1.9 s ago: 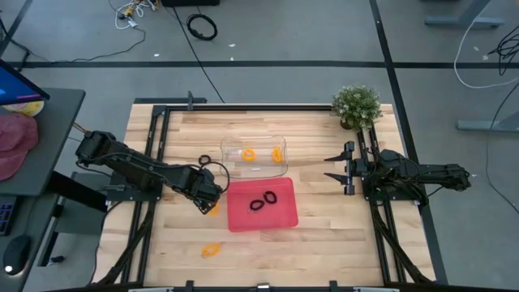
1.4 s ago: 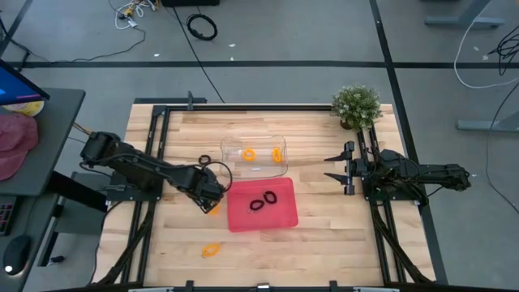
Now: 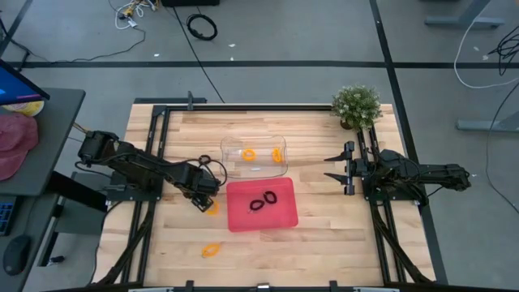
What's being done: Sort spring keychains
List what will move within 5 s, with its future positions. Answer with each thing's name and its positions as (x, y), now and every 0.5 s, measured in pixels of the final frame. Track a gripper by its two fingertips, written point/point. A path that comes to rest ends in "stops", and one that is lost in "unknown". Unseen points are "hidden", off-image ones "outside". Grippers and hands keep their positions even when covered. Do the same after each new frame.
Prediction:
robot's left gripper: (194, 193)/(200, 199) (194, 193)/(200, 199) (194, 193)/(200, 199) (197, 198)/(198, 198) (197, 198)/(198, 198) (197, 198)/(198, 198) (197, 198)/(198, 198) (199, 197)/(199, 197) (203, 191)/(203, 191) (202, 189)/(202, 189) (206, 187)/(206, 187)

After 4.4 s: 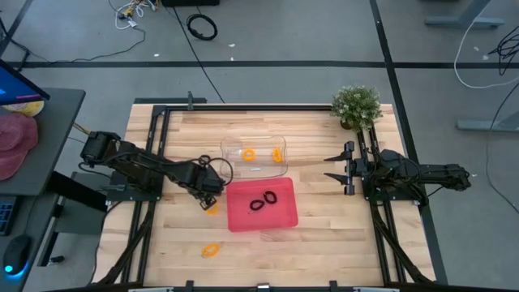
black spring keychain: hidden hidden hidden hidden (217, 186) (221, 184) (225, 187) (231, 193) (237, 198) (240, 205) (242, 213)
robot's left gripper: (201, 190)/(201, 190) (206, 188)/(206, 188) (205, 183)/(205, 183) (208, 181)/(208, 181) (214, 180)/(214, 180) (217, 179)/(217, 179) (222, 181)/(222, 181) (230, 187)/(230, 187) (237, 193)/(237, 193) (241, 200)/(241, 200) (243, 208)/(243, 208)

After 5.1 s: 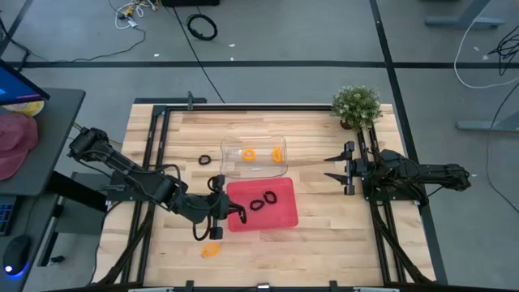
black spring keychain: (242, 215) (246, 219) (251, 213) (247, 212) (242, 212) (240, 210) (242, 206) (243, 202) (247, 201) (249, 201) (251, 199)
robot's left gripper: (243, 208)/(243, 208) (247, 213)/(247, 213) (252, 212)/(252, 212) (248, 211)/(248, 211) (247, 207)/(247, 207) (241, 203)/(241, 203) (241, 200)/(241, 200) (242, 195)/(242, 195) (247, 194)/(247, 194) (248, 194)/(248, 194) (249, 190)/(249, 190)

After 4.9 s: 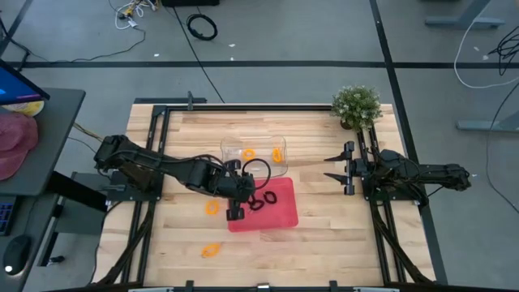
black spring keychain: (251, 200) (252, 199) (252, 199) (242, 206) stops
robot's left gripper: (248, 191)/(248, 191) (250, 190)/(250, 190) (251, 186)/(252, 194) (251, 183)/(252, 197) (251, 183)/(252, 197) (246, 184)/(247, 197) (237, 187)/(238, 200) (228, 186)/(230, 200) (218, 189)/(220, 202) (209, 192)/(211, 206) (207, 197)/(210, 210)

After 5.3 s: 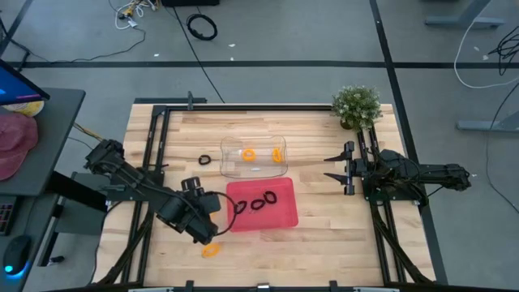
robot's left gripper: (206, 199)/(209, 212) (204, 205)/(207, 219) (201, 212)/(203, 225) (199, 216)/(201, 228) (199, 218)/(200, 230) (200, 216)/(201, 229) (201, 216)/(203, 228) (201, 216)/(203, 228) (203, 224)/(203, 237) (201, 229)/(201, 242) (204, 238)/(203, 251)

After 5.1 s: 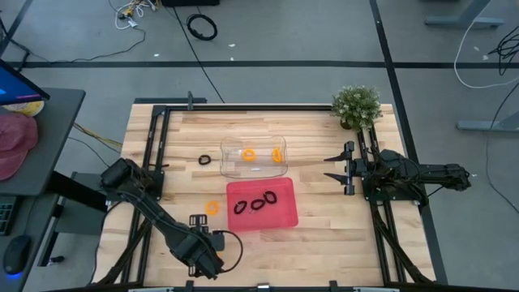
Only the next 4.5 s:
robot's left gripper: (204, 238)/(203, 251) (210, 242)/(210, 255) (213, 242)/(212, 255) (213, 241)/(213, 254) (214, 240)/(213, 253) (216, 239)/(215, 252) (217, 238)/(217, 250) (215, 240)/(215, 253) (211, 251)/(211, 264) (211, 251)/(211, 264)

